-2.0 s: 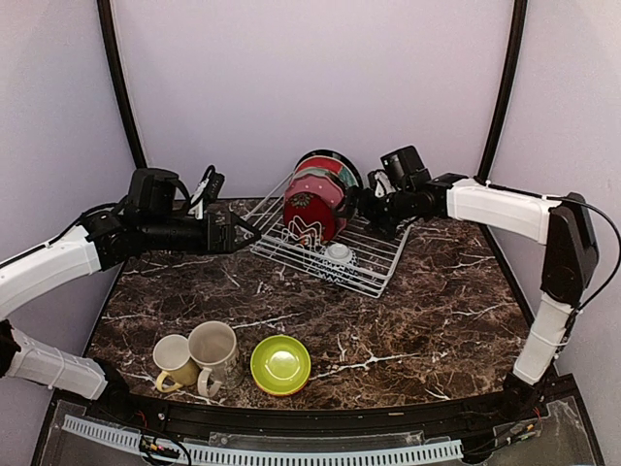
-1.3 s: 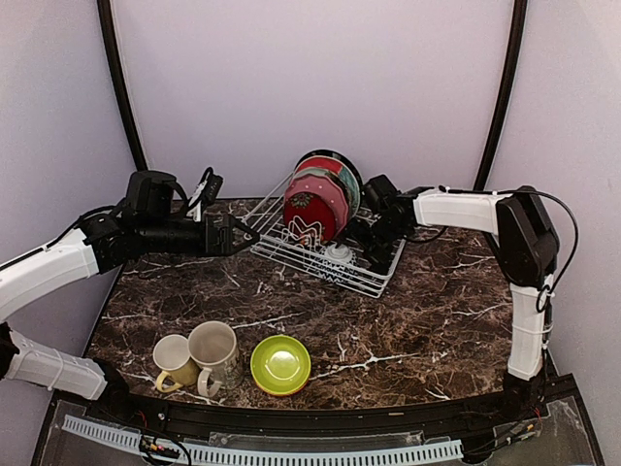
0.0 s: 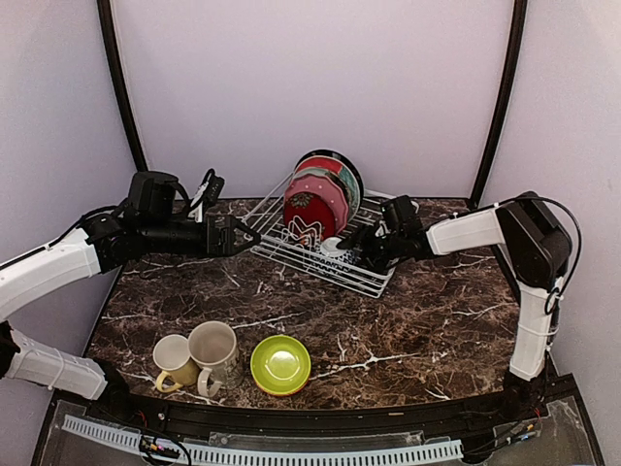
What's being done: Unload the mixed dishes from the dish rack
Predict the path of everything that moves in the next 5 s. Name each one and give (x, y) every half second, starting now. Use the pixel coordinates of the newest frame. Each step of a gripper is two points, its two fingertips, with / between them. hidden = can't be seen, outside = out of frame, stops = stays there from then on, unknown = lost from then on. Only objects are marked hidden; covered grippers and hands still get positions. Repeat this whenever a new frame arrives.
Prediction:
blue and white patterned bowl: (337, 256) (336, 237) (332, 215) (323, 205) (317, 205) (312, 206) hidden hidden hidden hidden hidden
robot's left gripper: (234, 242)/(259, 238) (257, 233)/(280, 223) (293, 216)/(300, 190) (304, 205)/(298, 176) (313, 202)/(307, 186) (312, 191)/(309, 183) (304, 189)/(303, 187) (311, 299)/(314, 302) (294, 352)/(296, 356) (286, 370)/(288, 374) (287, 367)/(296, 385)
robot's right gripper: (338, 246)/(352, 266) (346, 227)/(359, 248) (345, 204)/(353, 226) (338, 197)/(343, 219) (332, 197)/(336, 221) (333, 192)/(335, 222) (347, 208)/(358, 234) (360, 214)/(384, 231) (361, 217)/(385, 235) (364, 221)/(387, 239) (364, 221)/(387, 239)

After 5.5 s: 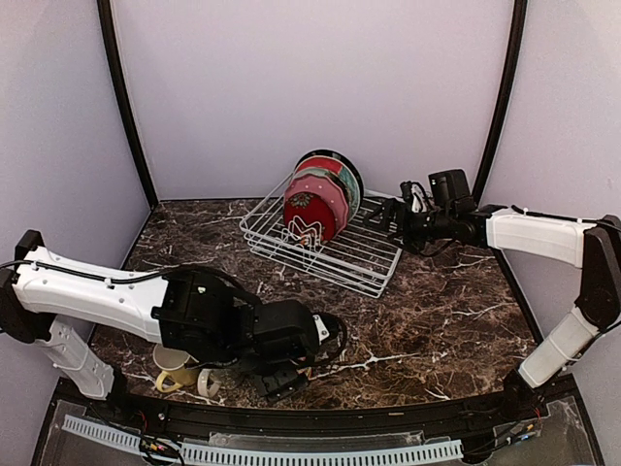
cream plate with dark striped rim: (328, 186) (328, 186) (328, 186) (328, 186) (328, 186) (328, 186) (328, 186) (328, 186) (336, 177) (352, 159) (372, 141)
robot's left gripper: (280, 344)/(300, 381) (249, 207)/(282, 222) (214, 174)/(241, 170) (208, 186)/(237, 186) (213, 193)/(242, 193) (217, 199)/(246, 199) (218, 201)/(246, 201) (221, 205)/(249, 205) stops
robot's right gripper: (364, 221)/(387, 239) (353, 220)/(379, 230) (326, 223)/(351, 223) (355, 188)/(373, 188) (356, 174)/(364, 173) (352, 170)/(357, 169) (350, 175)/(355, 172) (350, 174)/(351, 174) (354, 170)/(355, 170) (374, 142)/(375, 141) (397, 135)/(398, 135)

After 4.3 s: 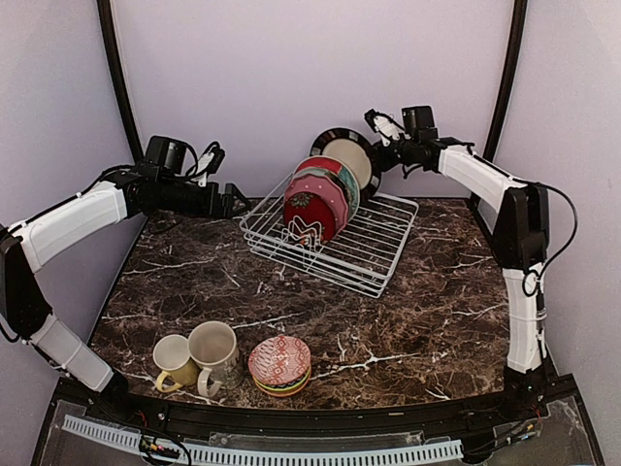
cream plate with dark striped rim: (345, 166) (366, 145) (382, 139) (369, 142) (301, 182) (278, 197) (249, 213) (208, 247) (192, 284) (191, 298) (191, 301)
robot's left gripper: (222, 207)/(249, 206) (223, 207)/(251, 206) (226, 208)/(252, 206) (244, 206)/(260, 196) (245, 205)/(251, 189) (240, 202)/(243, 193) (224, 225)/(225, 224) (171, 255)/(171, 253) (165, 295)/(166, 293) (164, 311)/(165, 309) (152, 325)/(164, 301)
robot's right gripper: (366, 153)/(367, 152) (391, 133)/(392, 132) (409, 137)/(410, 138) (403, 142)/(404, 143) (336, 182)/(337, 183) (319, 191)/(319, 192) (302, 202)/(306, 208) (314, 164)/(331, 177) (344, 166)/(366, 176) (347, 168)/(372, 176) (339, 166)/(363, 164)

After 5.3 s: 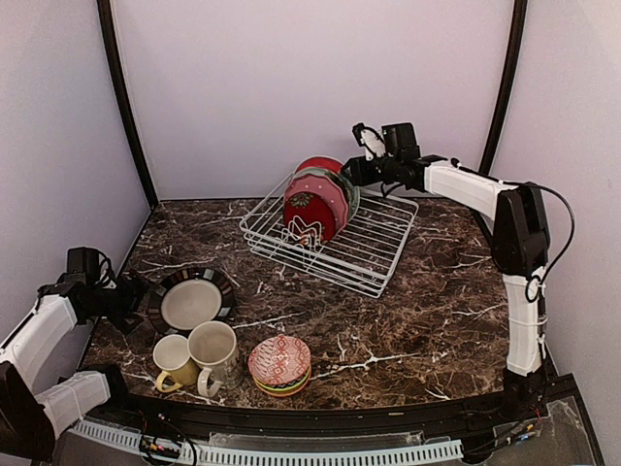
red plate with teal flower: (326, 191) (326, 191) (326, 191) (331, 186) (360, 162) (377, 180) (340, 182) (296, 211) (286, 214) (283, 217) (224, 228)
robot's left gripper: (142, 317)/(158, 286) (138, 284)/(153, 254) (165, 245)/(182, 224) (176, 244)/(192, 224) (175, 248)/(191, 228) (188, 247)/(201, 225) (226, 247)/(237, 225) (250, 238)/(258, 218) (248, 234)/(253, 226) (247, 232)/(249, 230) (199, 239)/(201, 237)
robot's right gripper: (343, 171)/(357, 168) (350, 174)/(361, 171) (344, 183)/(349, 181) (347, 181)/(348, 180) (377, 152)/(379, 151) (403, 173)/(405, 173) (373, 186)/(374, 187) (328, 211)/(329, 212) (319, 215)/(320, 217) (315, 217)/(317, 220) (336, 191)/(341, 206)

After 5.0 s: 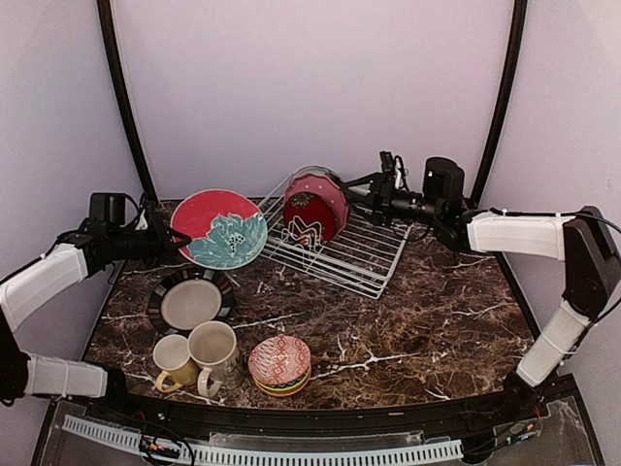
red plate with teal flower: (218, 229) (197, 274) (192, 282) (189, 290) (188, 298) stops
mint green plate with flower: (319, 200) (319, 200) (319, 200) (319, 200) (319, 200) (319, 200) (319, 200) (320, 199) (335, 189) (350, 192) (367, 198)
robot's left gripper: (189, 241)/(190, 239) (165, 286)/(166, 284) (164, 292)/(166, 290) (159, 310)/(163, 305) (154, 318)/(166, 301) (144, 313)/(162, 286) (134, 283)/(154, 258) (146, 271)/(167, 250) (149, 269)/(170, 249) (150, 267)/(170, 247) (173, 265)/(189, 246)
robot's right gripper: (341, 189)/(346, 204) (363, 176)/(373, 189) (364, 182)/(381, 195) (353, 194)/(373, 206) (343, 182)/(367, 181) (340, 179)/(349, 175) (336, 184)/(341, 182) (335, 183)/(336, 182) (348, 176)/(349, 175) (383, 156)/(384, 155) (407, 194)/(409, 195)

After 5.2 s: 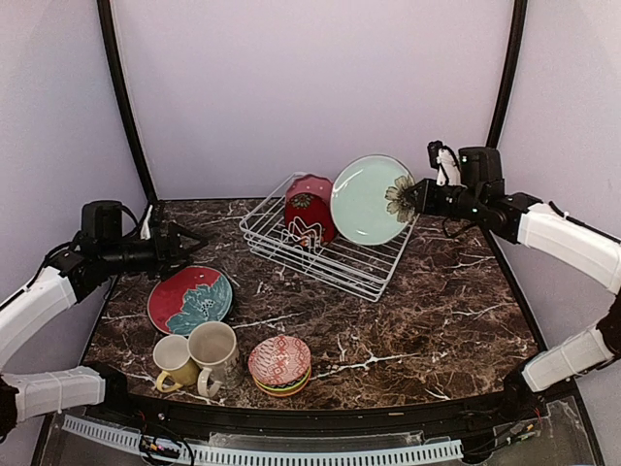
mint green plate with flower: (374, 200) (336, 203) (299, 221) (279, 229) (261, 239) (232, 258) (200, 279) (189, 291) (188, 297) stops
robot's left gripper: (192, 259)/(207, 241) (241, 252)/(254, 237) (243, 247)/(255, 234) (245, 234)/(249, 230) (232, 243)/(233, 242) (166, 251)/(168, 249) (162, 294)/(163, 292) (160, 300)/(163, 295) (153, 315)/(163, 303) (144, 320)/(165, 295) (136, 281)/(158, 257)
robot's right gripper: (404, 192)/(406, 192) (364, 201)/(365, 201) (333, 218)/(334, 219) (320, 221)/(321, 222) (313, 209)/(324, 217) (334, 191)/(350, 201) (363, 193)/(385, 206) (346, 195)/(373, 200) (339, 185)/(359, 181) (332, 190)/(344, 187) (326, 192)/(332, 190)

